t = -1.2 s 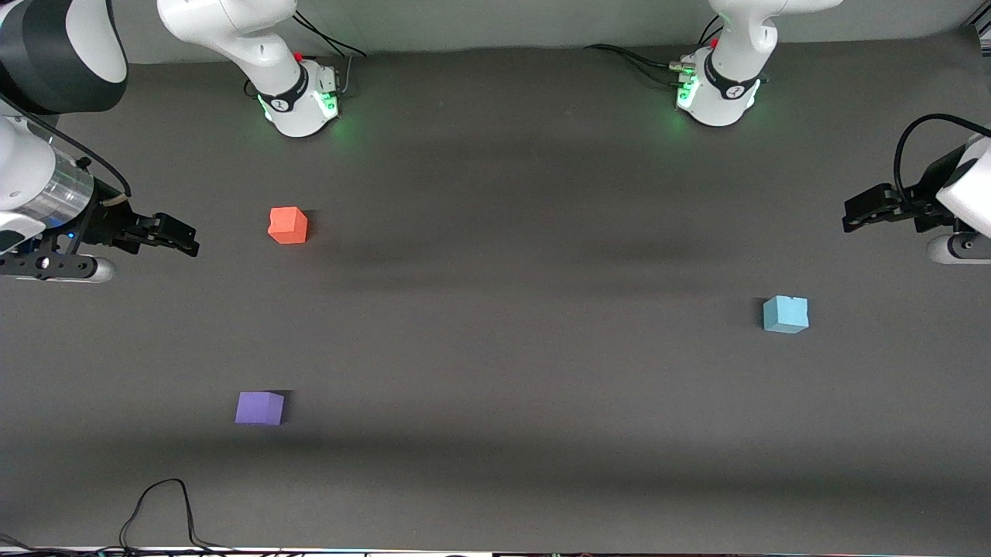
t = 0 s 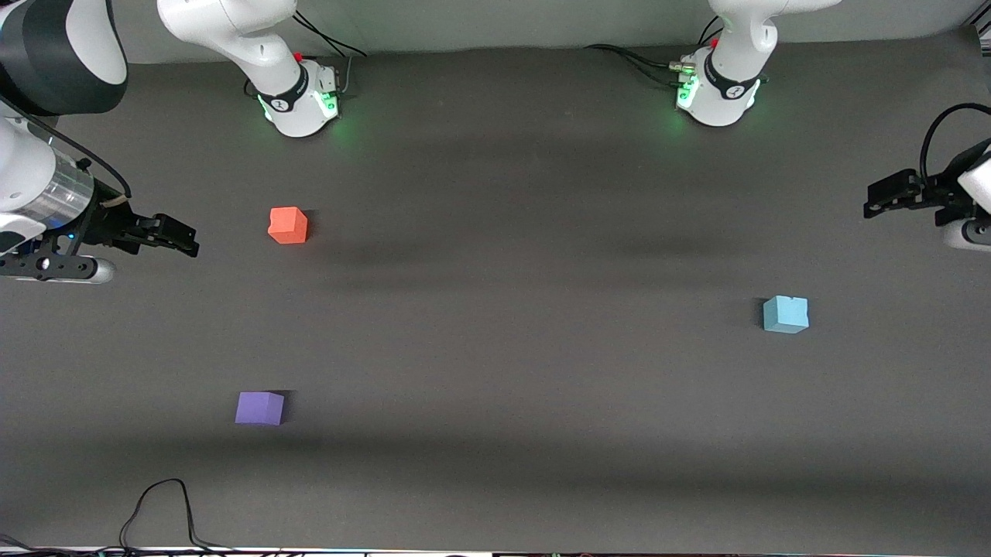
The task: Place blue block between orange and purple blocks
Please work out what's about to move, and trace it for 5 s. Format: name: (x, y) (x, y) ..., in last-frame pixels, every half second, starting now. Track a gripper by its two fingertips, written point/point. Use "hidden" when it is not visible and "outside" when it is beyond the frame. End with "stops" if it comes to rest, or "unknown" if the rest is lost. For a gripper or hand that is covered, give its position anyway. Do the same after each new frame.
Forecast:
light blue block: (785, 314) (785, 314) (785, 314) (785, 314) (785, 314) (787, 315) (789, 316) hidden hidden (492, 266) (492, 266)
robot's left gripper: (868, 213)/(935, 220) (852, 197)/(915, 205) (833, 242)/(891, 252) (802, 289)/(851, 299) (774, 309)/(818, 319) (762, 313)/(803, 323) (772, 316)/(799, 323) (736, 308)/(767, 310) (565, 284)/(594, 282) (482, 269)/(507, 268) (470, 274)/(508, 272)
robot's right gripper: (141, 249)/(195, 251) (140, 249)/(194, 252) (141, 250)/(195, 252) (139, 250)/(192, 253) (139, 250)/(192, 253) (139, 250)/(192, 253) (139, 250)/(192, 253) (139, 250)/(191, 253) (140, 250)/(192, 253) (142, 251)/(194, 255) (171, 261)/(223, 262)

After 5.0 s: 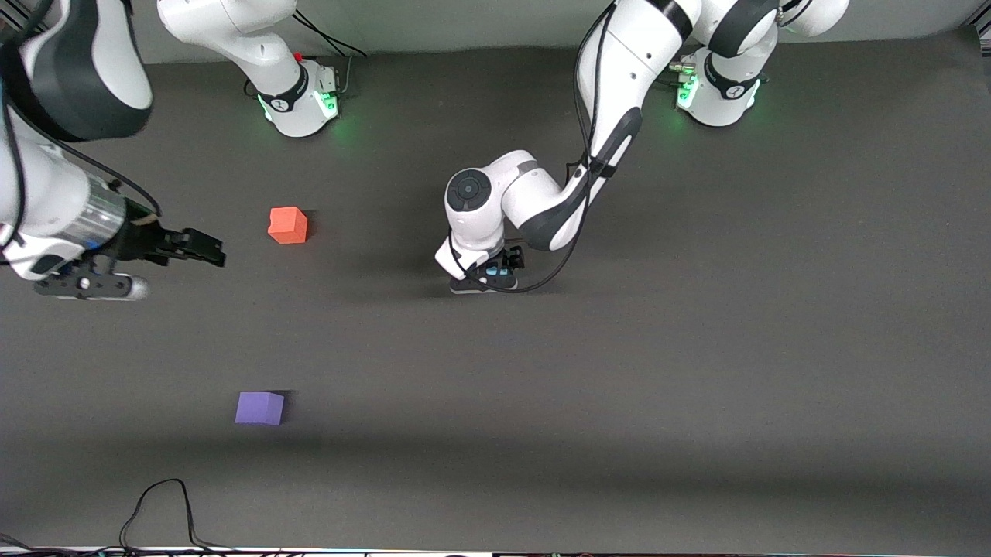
light blue block: (492, 266) (492, 266) (492, 266) (492, 266) hidden hidden (331, 286) (276, 293) (276, 300) (282, 308) (282, 308)
robot's left gripper: (471, 274)/(508, 272) (513, 286)/(561, 282) (712, 294)/(769, 296) (838, 248)/(903, 253) (845, 229)/(912, 233) (854, 223)/(922, 226) (849, 221)/(917, 225) stops
robot's right gripper: (169, 260)/(220, 261) (290, 284)/(341, 280) (444, 272)/(490, 270) (474, 275)/(515, 275) (477, 272)/(509, 272) (464, 273)/(490, 274) (317, 290)/(346, 293) (252, 297)/(277, 299) (270, 311)/(293, 310) (265, 313)/(296, 313) (255, 318)/(293, 317)

